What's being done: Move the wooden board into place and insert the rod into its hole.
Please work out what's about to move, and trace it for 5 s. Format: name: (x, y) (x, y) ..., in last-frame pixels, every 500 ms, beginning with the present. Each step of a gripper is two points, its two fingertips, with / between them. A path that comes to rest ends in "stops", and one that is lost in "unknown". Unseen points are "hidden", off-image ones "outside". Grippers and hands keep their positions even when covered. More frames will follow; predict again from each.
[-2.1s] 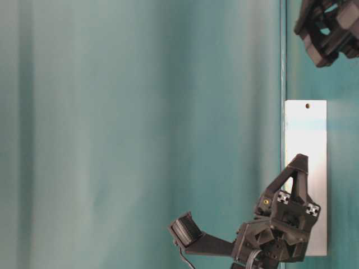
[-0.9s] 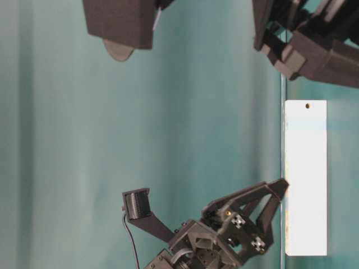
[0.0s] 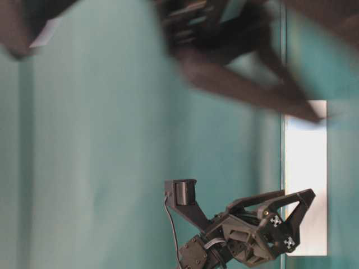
white wooden board with blue stripe: (306, 178) (306, 178) (307, 178) (307, 175) (291, 146) (319, 82) (342, 42) hidden hidden hidden hidden
left gripper: (313, 192)/(292, 191) (319, 194)/(297, 193) (312, 196)/(302, 196) (311, 193)/(302, 193) (288, 164)/(280, 164) (320, 97)/(312, 99) (353, 27)/(349, 32) (358, 6)/(358, 9) (358, 0)/(358, 1) stops
right gripper: (320, 119)/(358, 64) (89, 166)/(93, 165) (87, 168)/(91, 166) (87, 168)/(91, 166) (87, 168)/(91, 166) (87, 168)/(91, 166) (87, 168)/(91, 166) (87, 168)/(91, 166) (87, 168)/(92, 166) (87, 168)/(92, 166) (91, 167)/(96, 165)

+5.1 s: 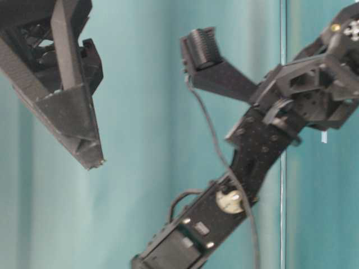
white wooden board with blue stripe: hidden hidden (357, 54) (357, 45) hidden (357, 44) (357, 44) (357, 44) (357, 44) hidden hidden
left gripper: (358, 0)/(358, 0) (358, 45)/(358, 46) (358, 82)/(358, 84) (358, 84)/(358, 83) (358, 82)/(358, 80) stops
right gripper: (93, 167)/(98, 164) (170, 150)/(189, 129) (257, 138)/(282, 103) (358, 155)/(358, 124) (358, 189)/(358, 174) outside outside outside outside outside (358, 230)/(358, 230)

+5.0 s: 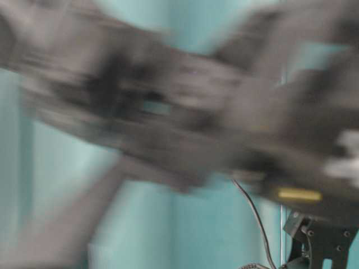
small wooden rod: hidden hidden (163, 33) (124, 10) (184, 1) (207, 5) (252, 16) (260, 17) (269, 18) (311, 42) (336, 51)
left gripper: (358, 81)/(358, 80) (358, 80)/(358, 78) (358, 79)/(358, 75) (358, 70)/(358, 62) (358, 69)/(358, 59) (358, 69)/(358, 59) (358, 70)/(358, 62) (358, 75)/(358, 68) (358, 78)/(358, 75) stops
right gripper: (358, 230)/(358, 230) (278, 135)/(281, 131) (151, 62)/(158, 54) (107, 26)/(114, 22) (169, 10)/(175, 7) (189, 16)/(196, 13) (233, 28)/(240, 25) (241, 29)/(247, 26) (249, 30)/(256, 27) (291, 56)/(298, 52) (317, 65)/(325, 60)

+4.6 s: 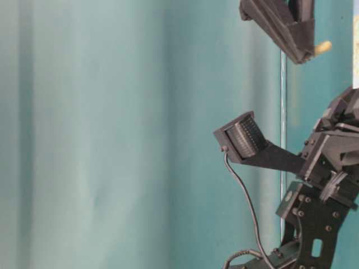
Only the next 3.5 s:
small wooden rod: (320, 49) (340, 51) (350, 53) (351, 50) (353, 46) stops
right gripper: (300, 62)/(307, 58) (321, 65)/(330, 61) (330, 67)/(339, 62) (337, 56)/(344, 51) (343, 45)/(350, 40) (348, 36)/(355, 31) (309, 37)/(316, 32) (275, 30)/(287, 19)

